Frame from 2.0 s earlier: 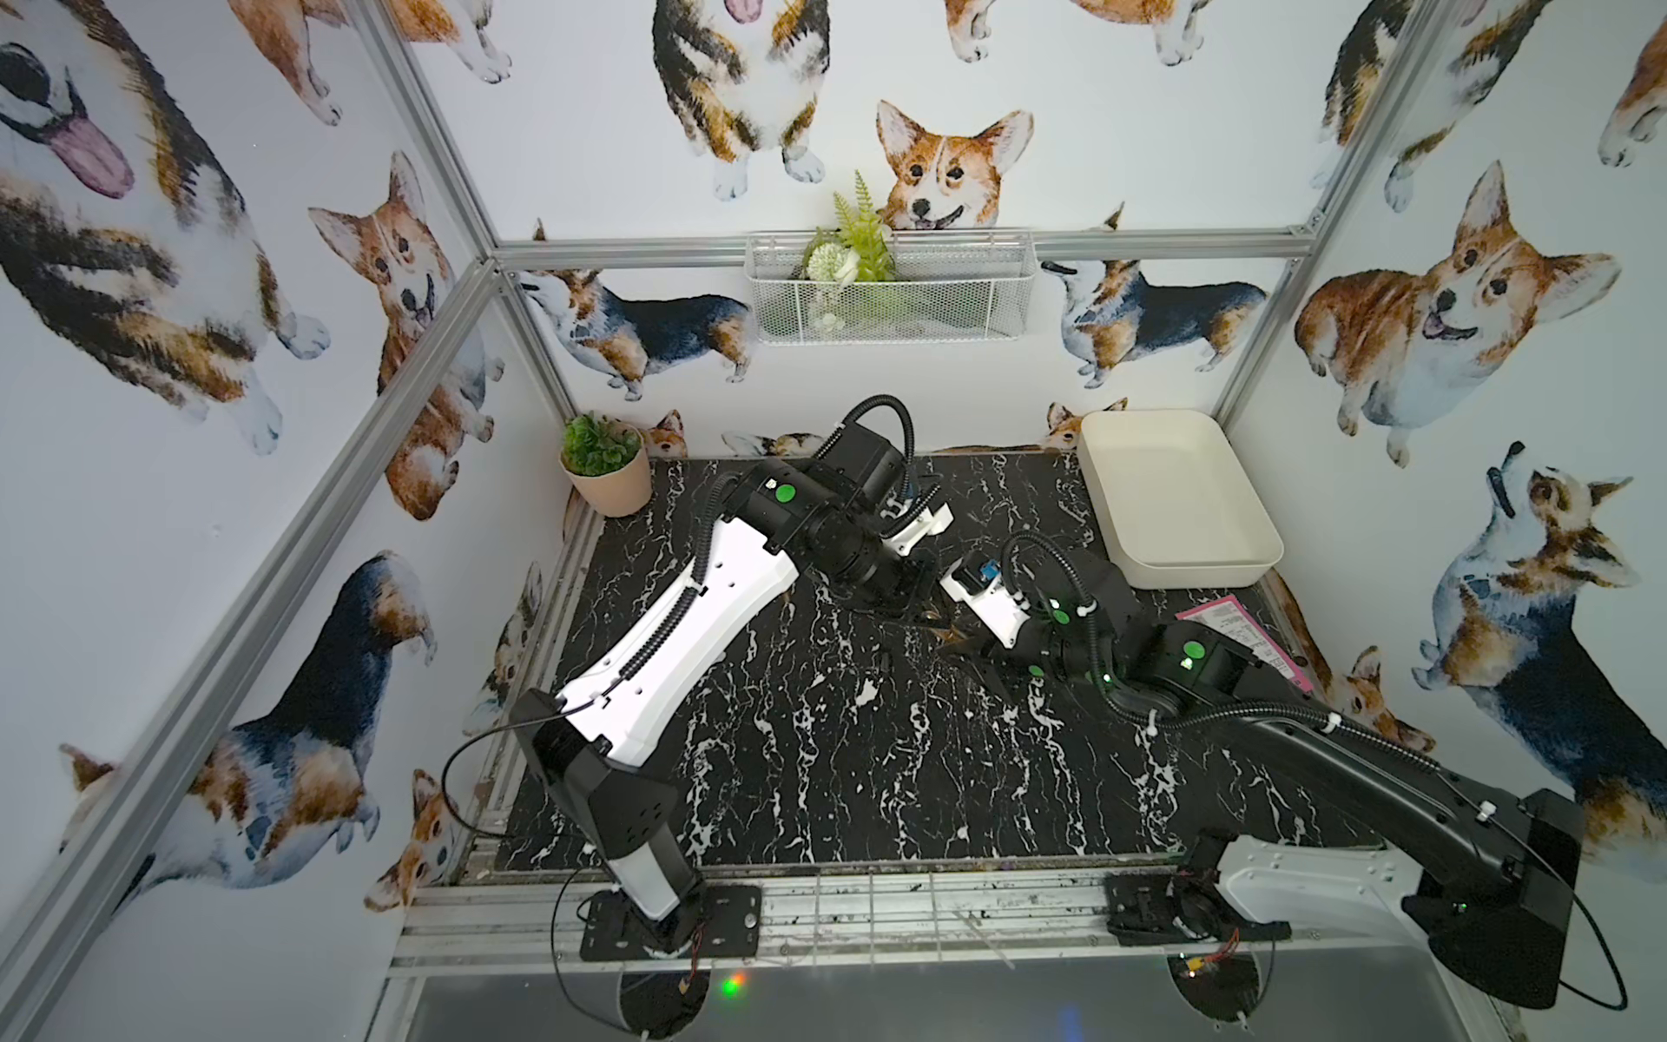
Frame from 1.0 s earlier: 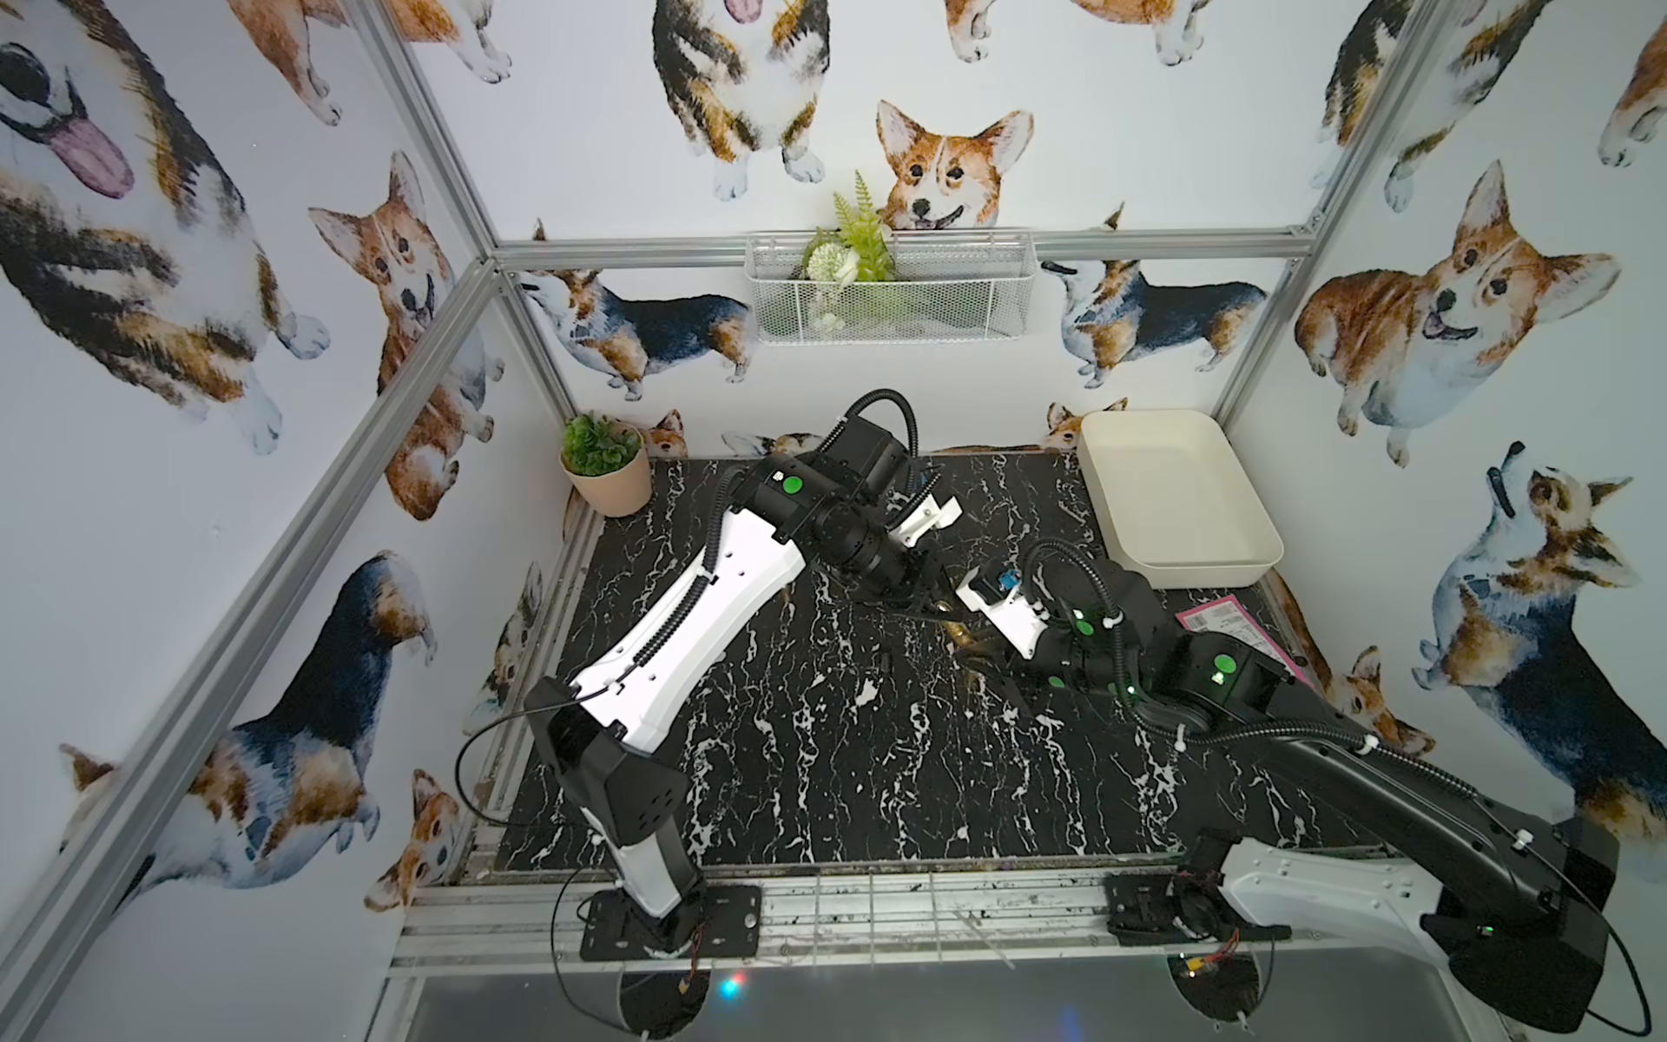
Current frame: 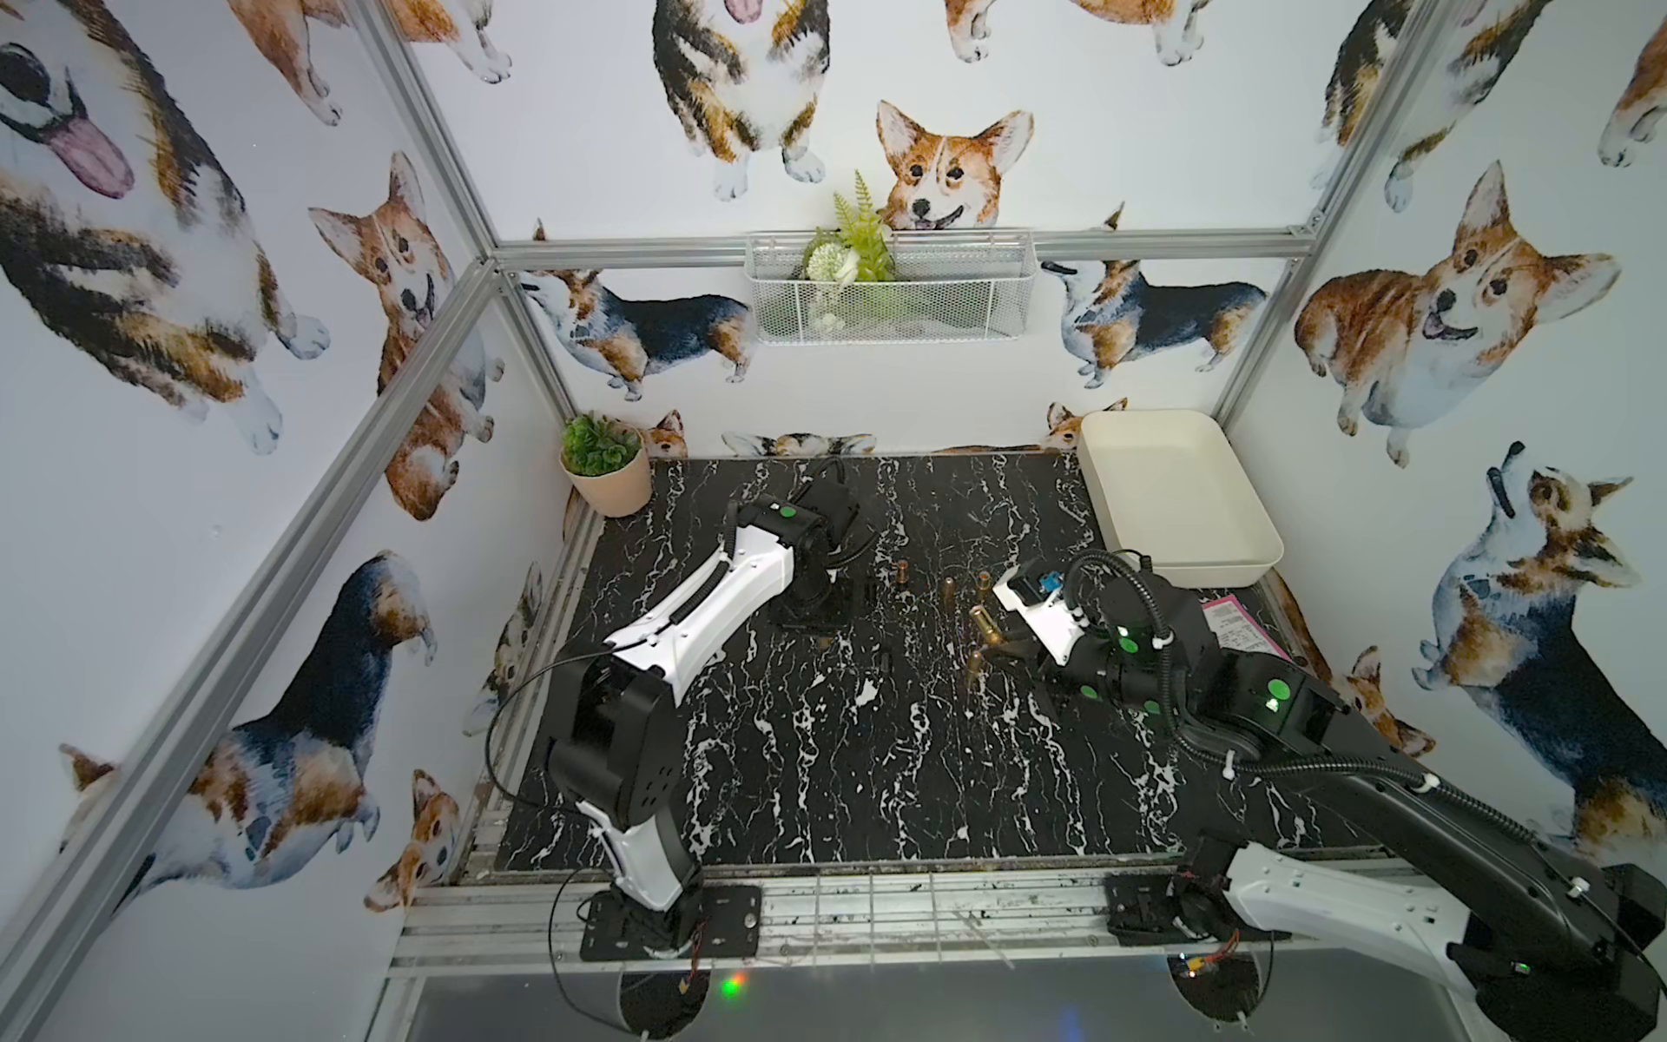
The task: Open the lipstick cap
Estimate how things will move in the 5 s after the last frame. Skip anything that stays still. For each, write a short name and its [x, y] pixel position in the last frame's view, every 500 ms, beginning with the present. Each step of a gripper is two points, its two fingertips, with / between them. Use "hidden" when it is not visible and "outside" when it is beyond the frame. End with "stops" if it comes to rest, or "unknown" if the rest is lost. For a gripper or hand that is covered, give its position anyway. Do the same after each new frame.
gold lipstick base: [831, 636] [781, 659] stops
gold lipstick cap: [985, 623] [985, 623] [982, 623] [982, 623] [982, 623] [972, 621] [958, 619] stops
left gripper: [820, 633]/[839, 630] [774, 654]/[792, 654] [763, 662]/[781, 662] [760, 662]/[785, 662] [752, 646]/[782, 646] [794, 613]/[820, 603] [866, 594]/[886, 574] [927, 602]/[946, 584] [932, 613]/[950, 594] [935, 619]/[951, 605] [937, 620]/[949, 609]
right gripper: [982, 633]/[995, 623] [982, 633]/[995, 623] [979, 633]/[992, 623] [979, 633]/[992, 623] [979, 633]/[992, 623] [969, 632]/[982, 621] [956, 630]/[969, 619] stops

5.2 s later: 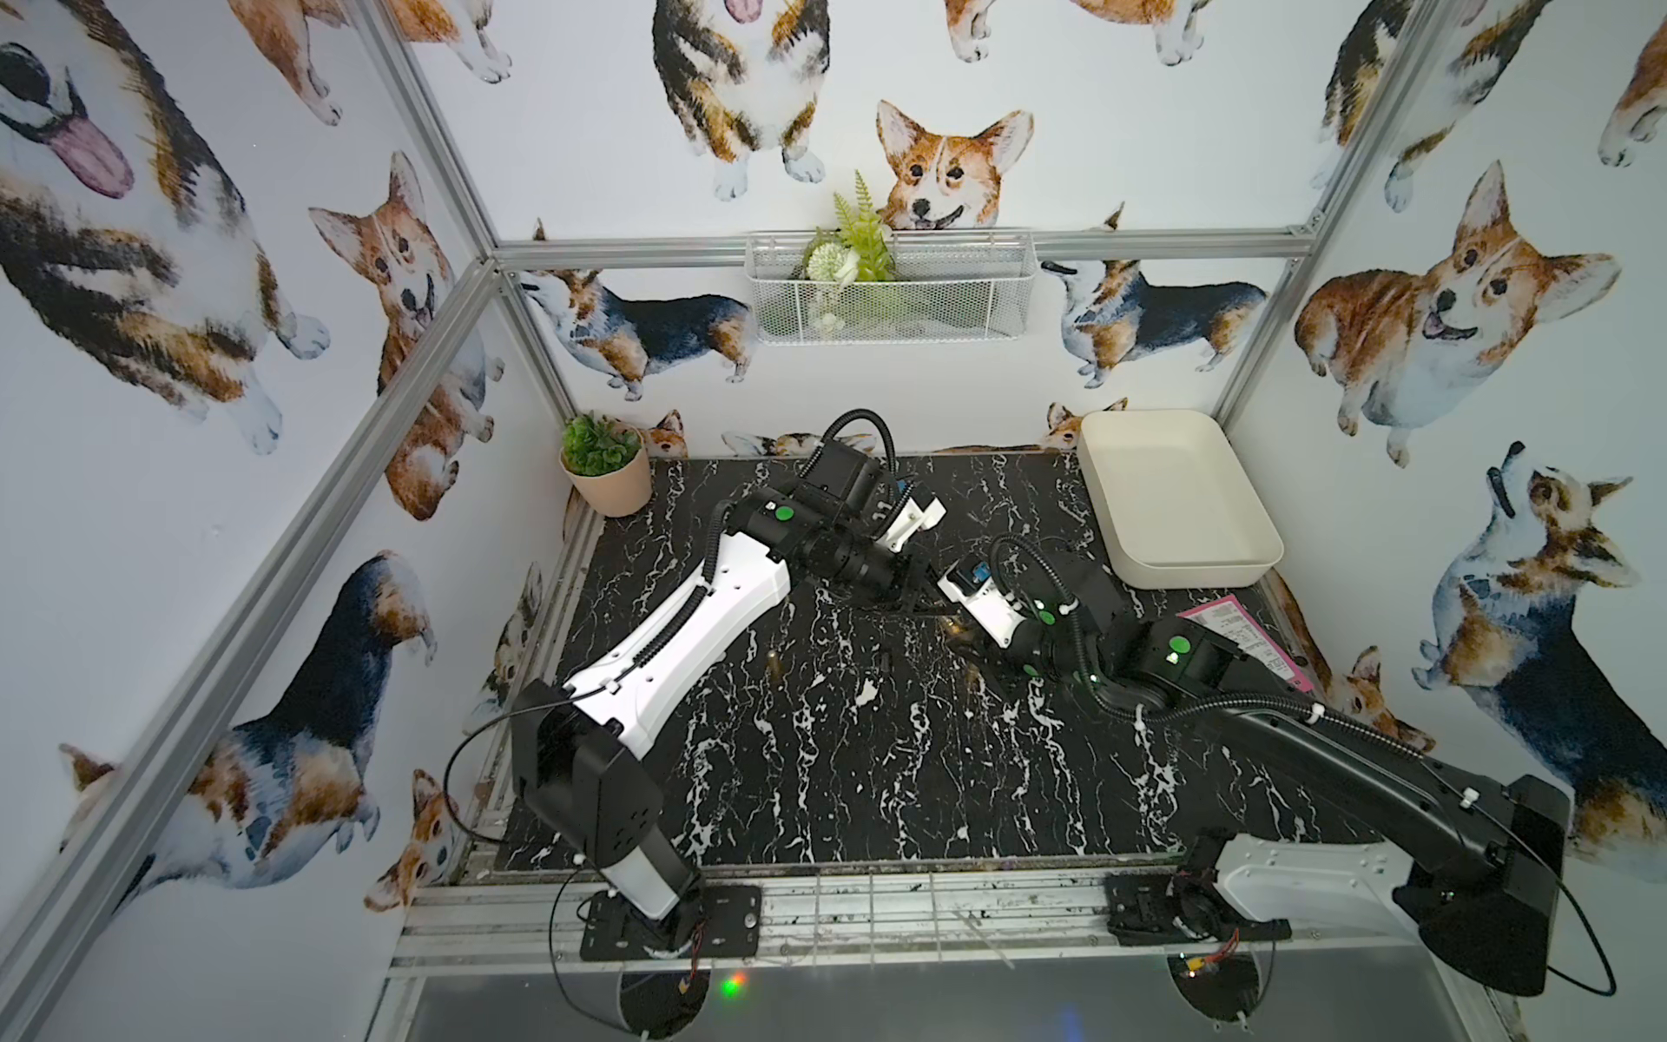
gold lipstick cap: [948, 625] [946, 623] [867, 604] [820, 630] stops
left gripper: [938, 620]/[948, 610] [933, 617]/[946, 607] [854, 599]/[870, 591] [810, 623]/[828, 621] [807, 629]/[825, 629] [805, 633]/[823, 633] [804, 633]/[824, 633] [801, 632]/[827, 632] [809, 622]/[838, 620] [846, 619]/[876, 613] [875, 639]/[906, 635]
right gripper: [946, 638]/[964, 623] [948, 643]/[969, 623] [979, 641]/[1000, 620] [985, 644]/[1006, 623] [988, 649]/[1009, 628] [991, 652]/[1012, 631] stops

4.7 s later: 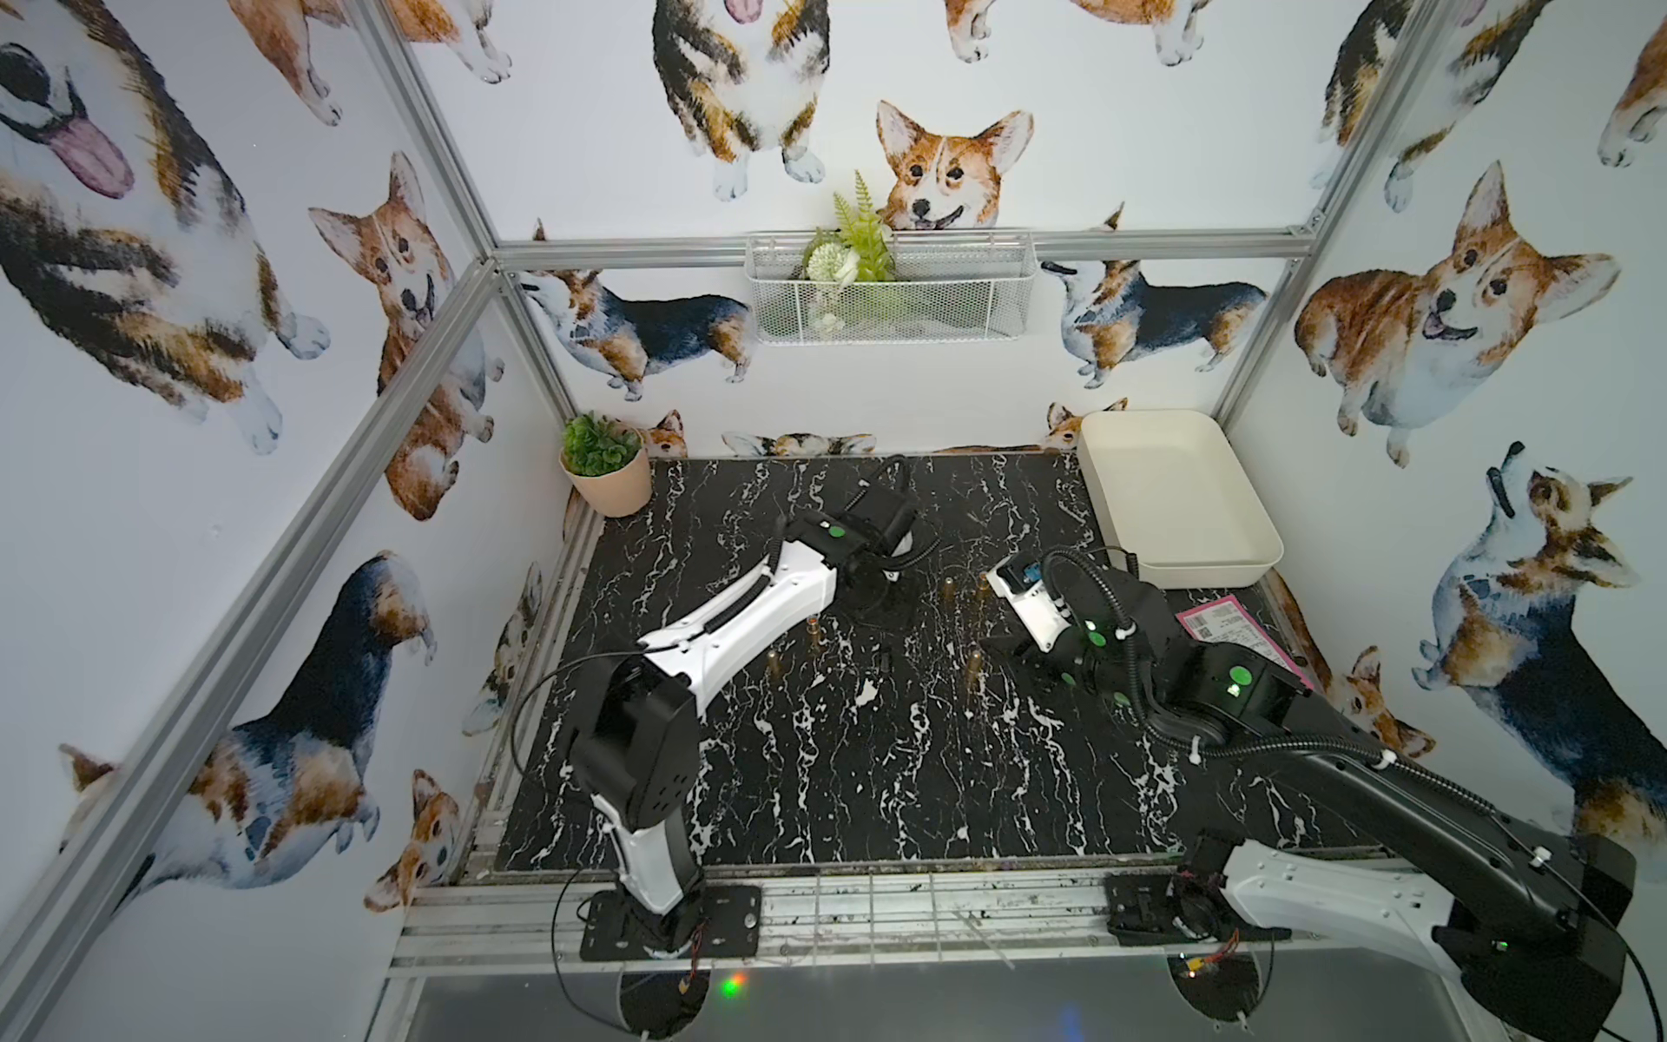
black lipstick base: [880, 654] [880, 654] [880, 654] [880, 654] [880, 654] [889, 642] [914, 618] [949, 624] [958, 619] [959, 613] [935, 587]
copper lipstick cap: [880, 664] [880, 664] [880, 664] [880, 664] [880, 664] [891, 654] [920, 631] [961, 637] [973, 633] [979, 635] [987, 642]
left gripper: [870, 628]/[901, 623] [878, 646]/[909, 643] [870, 646]/[901, 646] [869, 651]/[894, 651] [873, 654]/[891, 654] [881, 642]/[899, 640] [904, 616]/[921, 610] [941, 626]/[955, 616] [950, 622]/[963, 611] [952, 616]/[964, 605] [926, 589]/[936, 578]

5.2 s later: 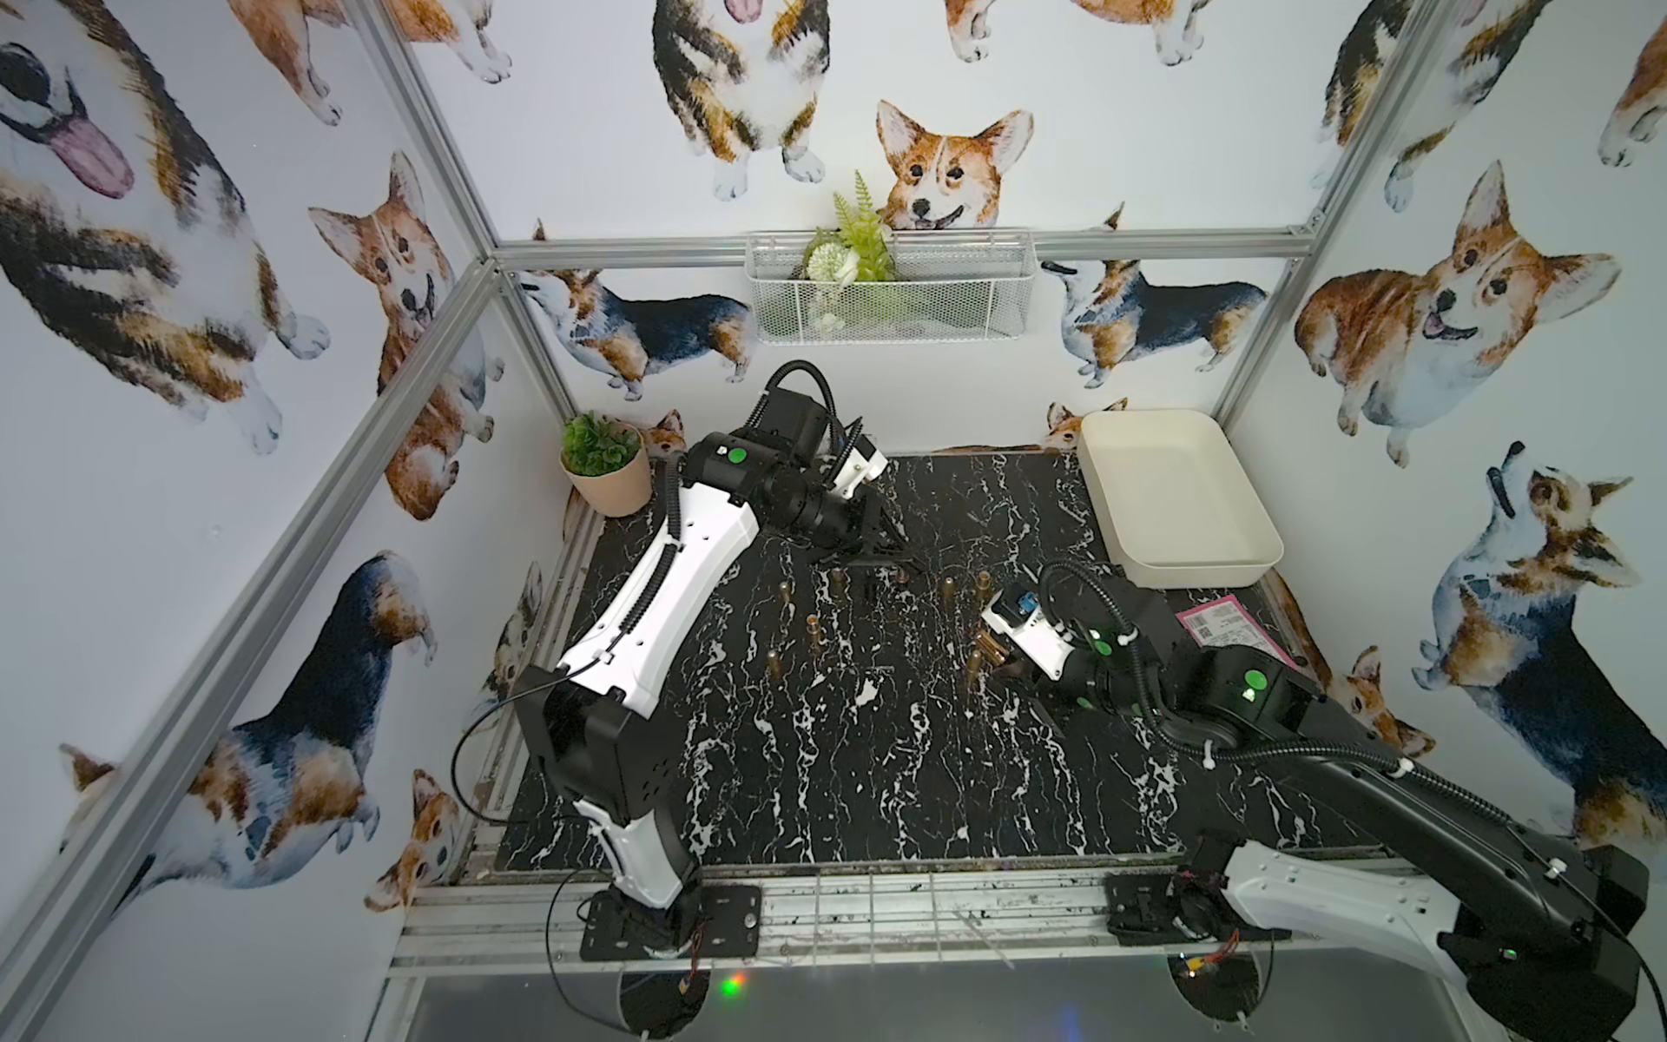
black lipstick base: [909, 565] [888, 589] [869, 628] [867, 651] stops
copper lipstick cap: [990, 646] [998, 638] [998, 626] [1000, 620] [1000, 620] [1000, 620] [1000, 622] [981, 616] [967, 615] stops
left gripper: [899, 568]/[909, 555] [878, 589]/[893, 581] [861, 625]/[879, 622] [860, 646]/[878, 646] [860, 651]/[878, 651] [855, 649]/[883, 649] [845, 600]/[873, 593] [908, 579]/[926, 561] [939, 605]/[954, 584] [948, 609]/[961, 591] [951, 612]/[964, 599]
right gripper: [987, 656]/[1000, 643] [995, 649]/[1008, 636] [997, 636]/[1010, 626] [1000, 633]/[1013, 623] [1000, 633]/[1013, 623] [1000, 633]/[1013, 623] [1000, 633]/[1013, 623] [981, 629]/[994, 618] [965, 625]/[978, 615] stops

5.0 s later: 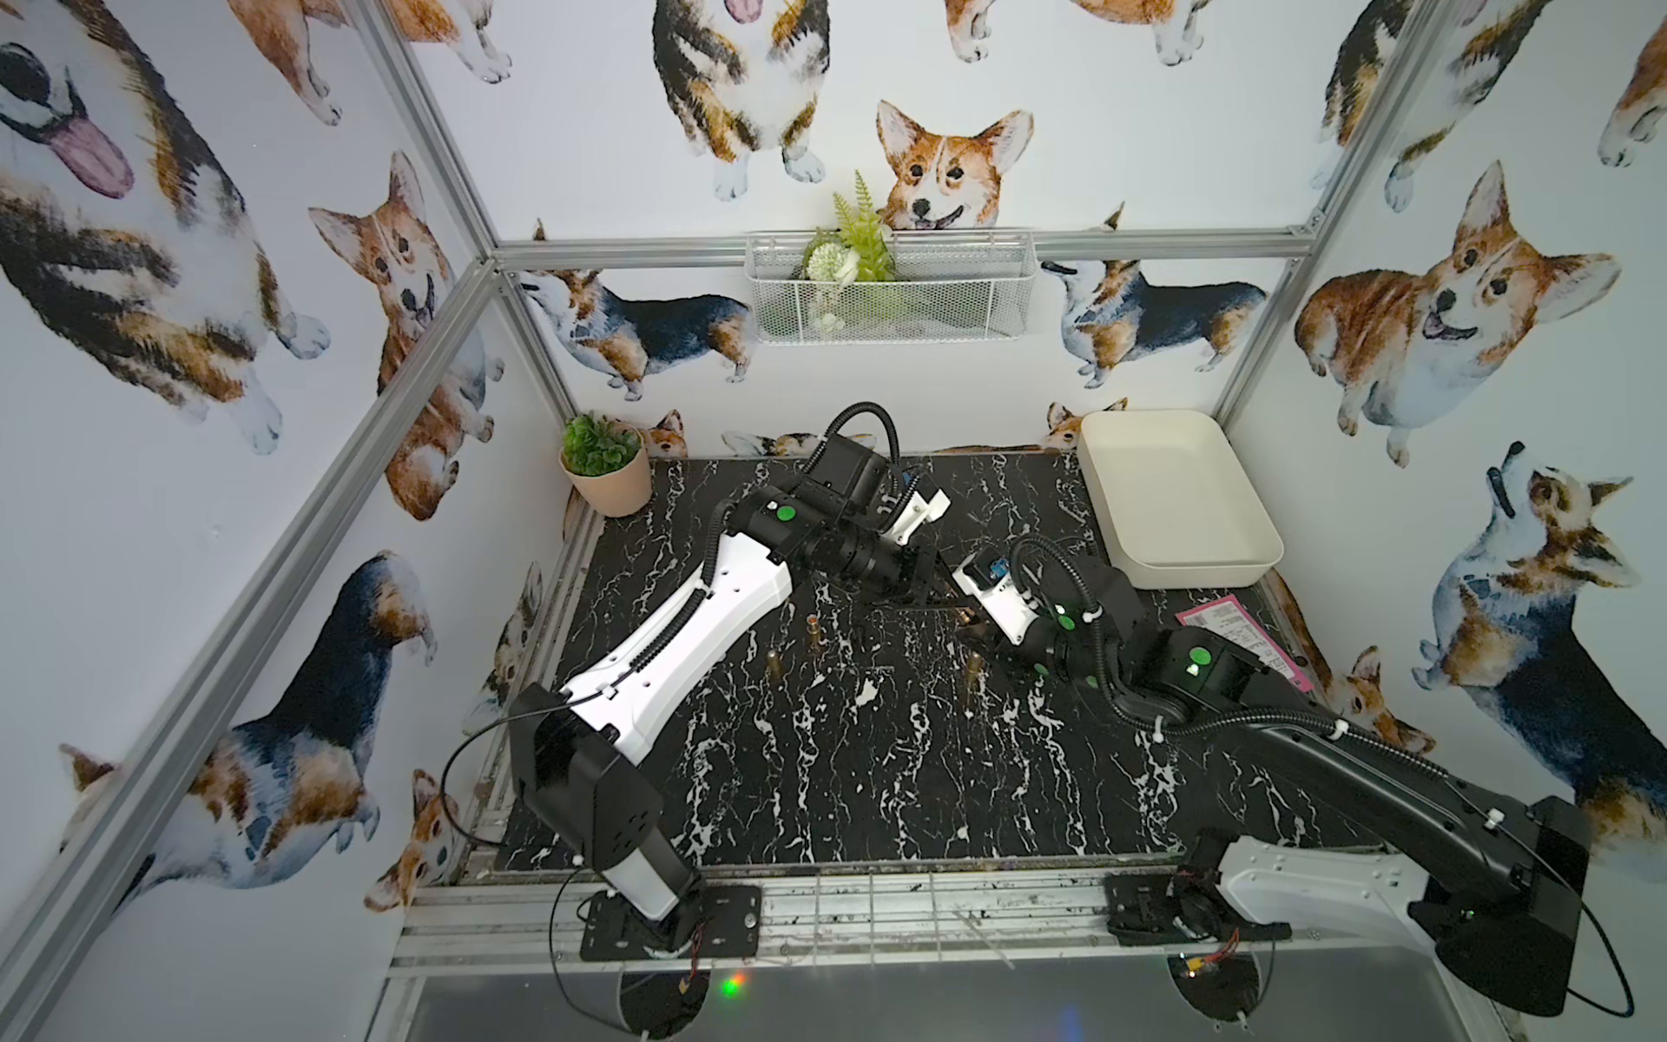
copper lipstick cap: [964, 612] [962, 614] [961, 615] [947, 616] [915, 619] stops
left gripper: [951, 612]/[964, 599] [948, 614]/[959, 603] [948, 615]/[959, 604] [933, 615]/[946, 606] [902, 617]/[918, 610] [888, 619]/[906, 616] [895, 628]/[914, 628] [899, 633]/[917, 633] [895, 633]/[920, 633] [892, 624]/[922, 624] [928, 619]/[959, 616]
right gripper: [964, 625]/[977, 615] [962, 627]/[975, 617] [958, 631]/[976, 616] [971, 637]/[992, 618] [1004, 646]/[1024, 626] [1028, 652]/[1049, 632] [1038, 655]/[1059, 635] [1039, 656]/[1060, 636] [1039, 656]/[1060, 636] [1039, 656]/[1060, 636] [1056, 651]/[1068, 627]

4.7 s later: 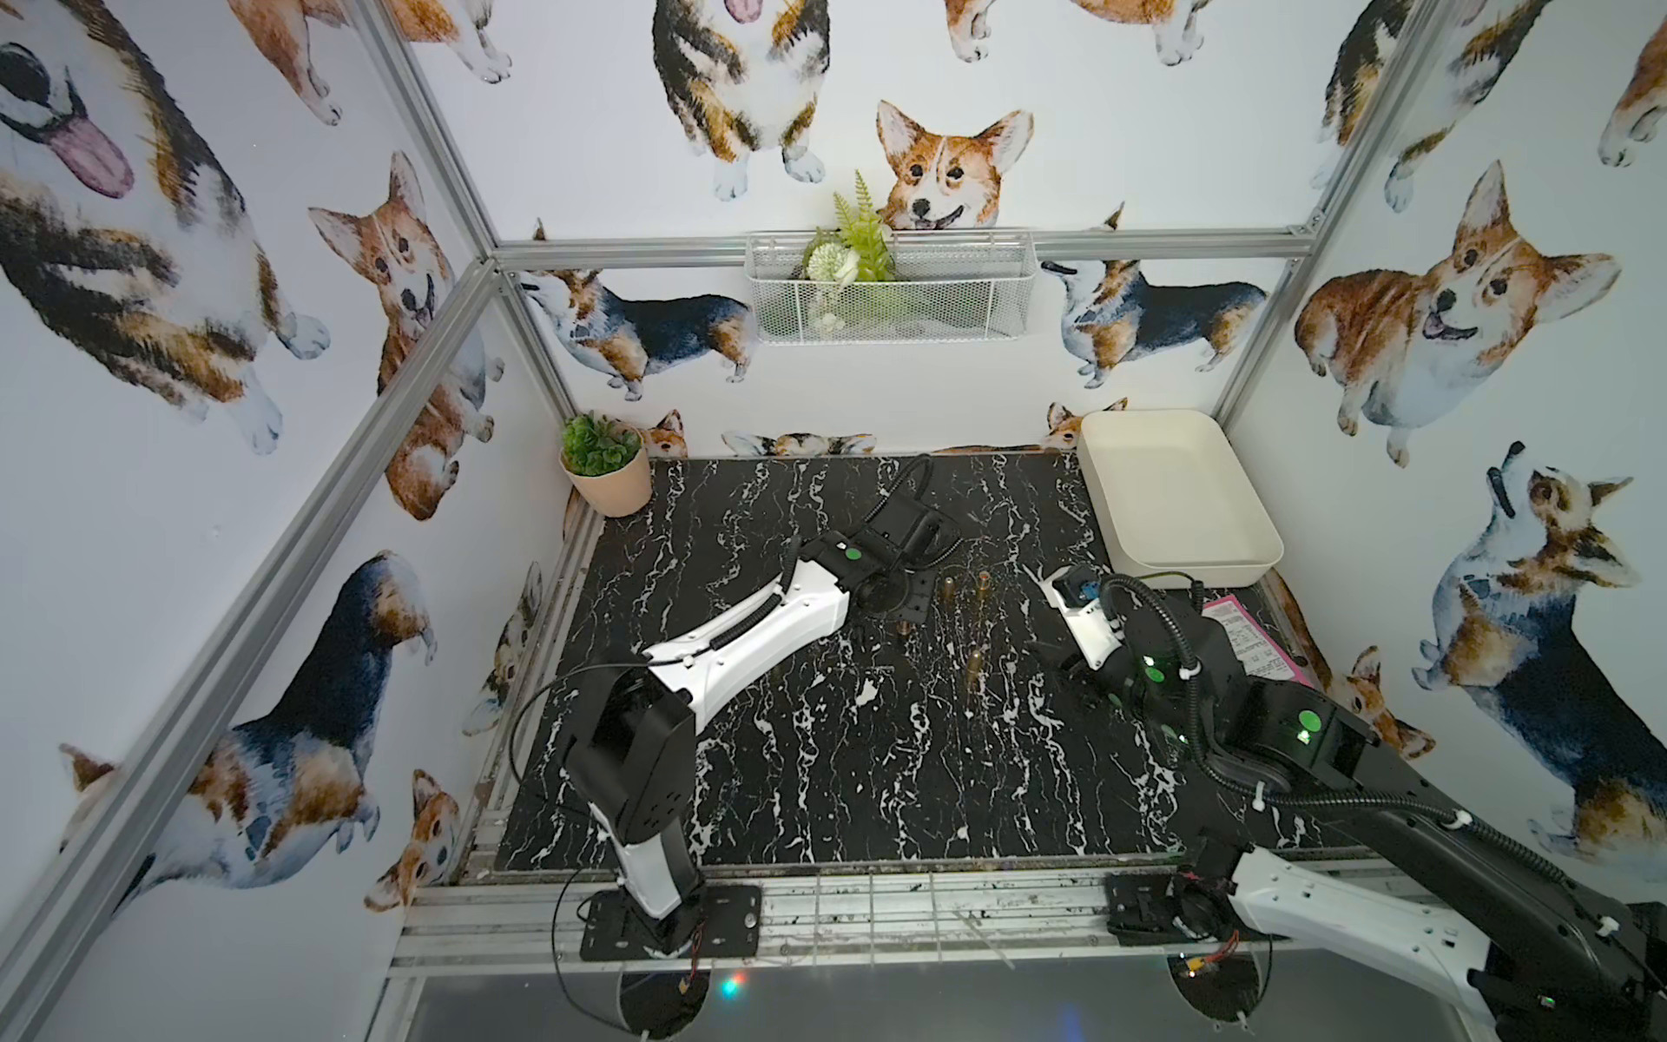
gold capped lipstick: [974, 672] [974, 672] [974, 672] [974, 672] [974, 672] [973, 672] [972, 672] [968, 649] [975, 618] [994, 616] [1005, 620]
left gripper: [891, 617]/[922, 617] [948, 621]/[980, 616] [954, 634]/[985, 631] [959, 647]/[990, 645] [964, 659]/[995, 659] [965, 660]/[990, 660] [966, 662]/[985, 662] [960, 641]/[978, 640] [963, 614]/[980, 607] [981, 613]/[996, 603] [992, 617]/[1005, 607]
right gripper: [1039, 656]/[1060, 636] [1066, 649]/[1074, 623] [1073, 649]/[1080, 623] [1080, 649]/[1086, 623] [1086, 649]/[1091, 623] [1086, 649]/[1091, 623] [1086, 649]/[1091, 623] [1073, 654]/[1079, 627] [1042, 655]/[1051, 631] [1016, 649]/[1029, 627] [1008, 646]/[1024, 625]

